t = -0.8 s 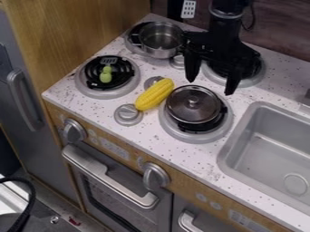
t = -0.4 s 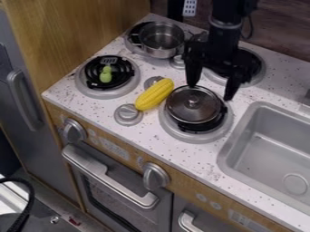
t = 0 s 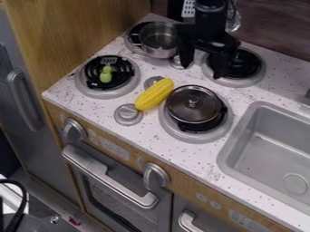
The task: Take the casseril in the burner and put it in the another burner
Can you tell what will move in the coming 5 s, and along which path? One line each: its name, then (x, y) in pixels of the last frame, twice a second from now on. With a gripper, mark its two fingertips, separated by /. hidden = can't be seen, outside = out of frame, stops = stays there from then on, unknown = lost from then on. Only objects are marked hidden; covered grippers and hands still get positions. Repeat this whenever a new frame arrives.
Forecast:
steel pot: (161, 40) (161, 40) (160, 41) (156, 43) (152, 47) (152, 50) (153, 52) (162, 50) (200, 47) (233, 60) (236, 64)
black robot gripper: (186, 68)/(216, 79) (178, 46)/(202, 55) (160, 46)/(182, 54) (154, 54)/(171, 61) (160, 60)/(169, 64) (164, 61)/(172, 65) (165, 62)/(173, 67) (173, 60)/(180, 65) (211, 56)/(218, 61) (246, 71)/(252, 75) (248, 77)/(253, 82)

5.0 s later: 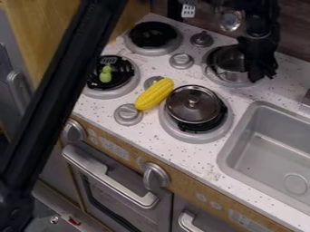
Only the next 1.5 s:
black robot gripper: (248, 77)/(253, 82) (248, 75)/(256, 88) (233, 64)/(254, 78) (221, 44)/(247, 56)

